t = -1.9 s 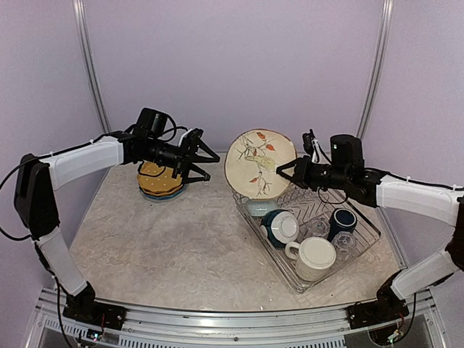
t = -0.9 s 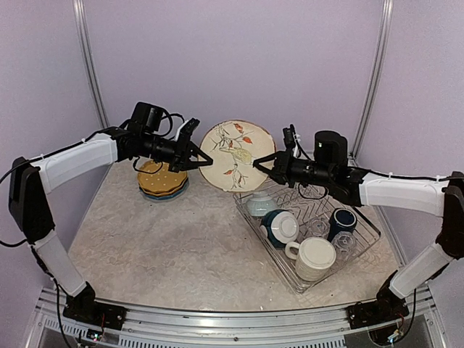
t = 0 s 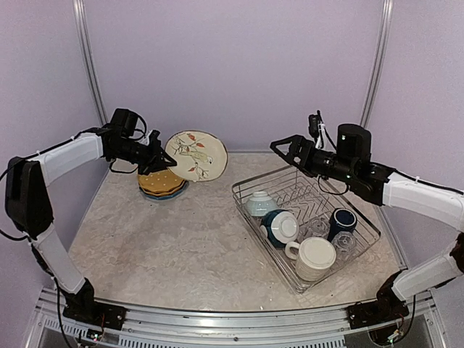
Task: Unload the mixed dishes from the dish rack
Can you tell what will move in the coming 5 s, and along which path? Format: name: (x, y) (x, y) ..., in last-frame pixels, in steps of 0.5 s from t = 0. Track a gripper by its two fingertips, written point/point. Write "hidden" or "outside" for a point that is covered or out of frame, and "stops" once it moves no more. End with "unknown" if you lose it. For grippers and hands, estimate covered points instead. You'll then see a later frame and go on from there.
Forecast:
cream plate with bird pattern: (196, 156) (165, 162) (157, 166) (159, 167) (160, 170) stops
robot's left gripper: (174, 165)/(175, 164) (148, 171)/(149, 170) (142, 174)/(143, 173) (144, 175)/(147, 171) (138, 180)/(150, 166) (129, 164)/(145, 145) (128, 155)/(142, 135) (143, 147)/(158, 128) (147, 151)/(162, 131) (152, 152)/(167, 132) (153, 154)/(168, 134)
robot's right gripper: (272, 145)/(288, 156) (296, 144)/(317, 152) (309, 143)/(331, 151) (306, 150)/(328, 157) (297, 164)/(320, 170) (270, 192)/(298, 190) (283, 213)/(313, 206) (262, 205)/(286, 188) (256, 186)/(280, 178) (251, 197)/(270, 193) (252, 196)/(263, 194)

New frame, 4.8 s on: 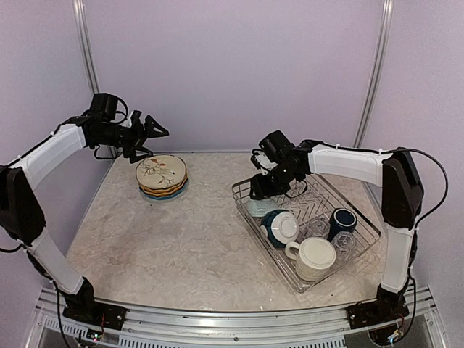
pale green bowl: (261, 204) (261, 202) (263, 197) (264, 191) (267, 186) (272, 183) (277, 187) (268, 186) (238, 180) (166, 194) (112, 208)
robot's left gripper: (153, 153)/(168, 134) (155, 154)/(170, 135) (158, 155)/(173, 136) (182, 164)/(196, 146) (224, 177)/(235, 156) (258, 188)/(265, 167) (278, 179)/(279, 168) (285, 174)/(286, 171) (257, 182)/(259, 179) (145, 174)/(147, 172) (126, 208)/(128, 207)
robot's right gripper: (251, 197)/(264, 194) (252, 196)/(263, 193) (257, 183)/(269, 182) (264, 179)/(274, 182) (271, 169)/(279, 174) (276, 167)/(283, 172) (282, 170)/(287, 175) (288, 169)/(294, 174) (301, 155)/(317, 161) (296, 164)/(316, 167) (296, 167)/(317, 170)

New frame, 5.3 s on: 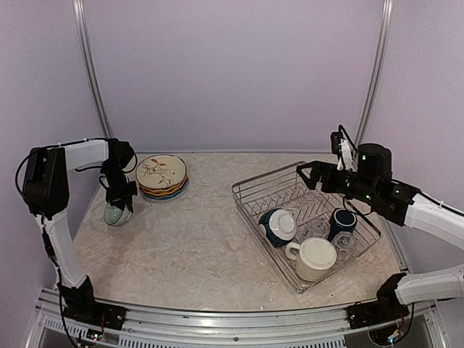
dark teal and white bowl: (278, 227) (278, 227) (278, 227) (278, 227) (278, 227) (279, 227) (280, 227) (280, 227) (284, 228) (288, 229) (293, 229)
robot's left gripper: (128, 213)/(131, 212) (124, 210)/(140, 206) (141, 148)/(161, 139) (166, 153)/(185, 146) (170, 148)/(188, 140) (170, 147)/(188, 140) (170, 147)/(188, 140) (170, 148)/(188, 140) (171, 149)/(189, 141) stops
robot's right gripper: (298, 168)/(320, 171) (289, 179)/(312, 178) (273, 208)/(299, 201) (261, 219)/(290, 218) (260, 216)/(291, 222) (266, 216)/(297, 224) (263, 217)/(295, 221) (266, 218)/(296, 220) (277, 218)/(300, 220) (290, 217)/(313, 219) (305, 222)/(328, 222)

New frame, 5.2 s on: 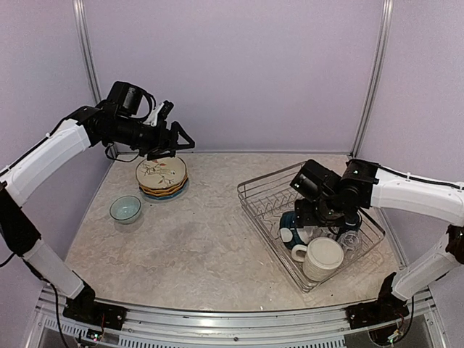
dark teal and white bowl: (294, 230) (296, 230) (298, 231) (299, 231) (301, 220) (304, 203) (297, 196) (291, 191) stops
robot's left gripper: (176, 153)/(194, 145) (178, 155)/(196, 147) (178, 155)/(195, 146) (178, 155)/(195, 146) (174, 154)/(191, 143) (183, 160)/(200, 151) (246, 189)/(261, 175) (278, 192)/(289, 186) (279, 192)/(284, 190) (277, 193)/(282, 191) (275, 188)/(280, 187)
robot's right gripper: (298, 218)/(326, 218) (276, 221)/(309, 219) (282, 227)/(313, 224) (288, 227)/(309, 226) (288, 215)/(310, 215) (297, 198)/(317, 202) (299, 189)/(313, 194) (290, 188)/(301, 193) (293, 188)/(303, 194) (292, 188)/(301, 196) (290, 184)/(299, 193)

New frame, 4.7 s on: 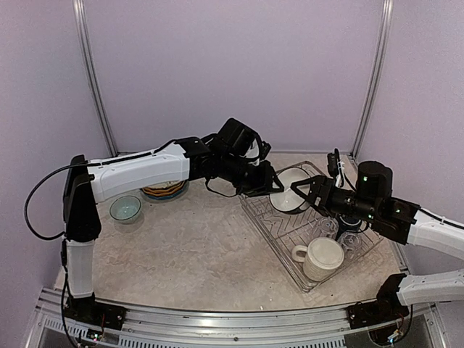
dark teal and white bowl: (291, 191) (289, 190) (277, 185) (216, 162) (118, 179) (121, 192) (123, 199) (124, 204) stops
robot's left gripper: (274, 191)/(282, 189) (276, 190)/(277, 190) (271, 191)/(272, 191) (204, 167)/(205, 167) (100, 192)/(101, 191) (109, 204)/(110, 204) (111, 209)/(112, 208) (108, 216)/(116, 210) (100, 175)/(123, 156) (154, 129)/(174, 120) (162, 146)/(182, 139)
robot's right gripper: (292, 186)/(300, 195) (290, 184)/(298, 193) (287, 181)/(301, 192) (293, 163)/(312, 170) (295, 167)/(314, 173) (299, 171)/(318, 177) (298, 175)/(318, 181) (296, 179)/(316, 185) (301, 206)/(327, 205) (311, 228)/(341, 225) (310, 227)/(334, 225)

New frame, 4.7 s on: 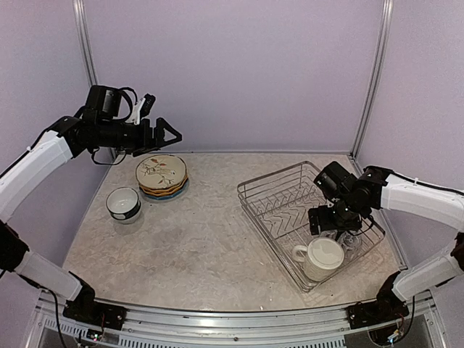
clear drinking glass: (326, 230) (320, 226) (309, 201) (274, 172) (230, 165) (220, 169) (204, 174) (179, 201) (161, 206) (157, 206) (157, 206)
robot's left gripper: (161, 145)/(181, 138) (163, 146)/(182, 139) (165, 147)/(183, 140) (195, 164)/(200, 151) (209, 170)/(209, 158) (209, 162)/(209, 161) (205, 171)/(206, 170) (192, 198)/(193, 198) (168, 205)/(169, 205) (163, 204)/(173, 205) (160, 174)/(179, 173)
robot's right gripper: (311, 229)/(341, 226) (311, 225)/(331, 224) (310, 198)/(330, 199) (272, 163)/(284, 166) (233, 158)/(239, 162) (223, 159)/(227, 163) (249, 161)/(262, 168) (280, 161)/(300, 168) (291, 166)/(311, 173) (298, 172)/(321, 178) (320, 194)/(350, 199)

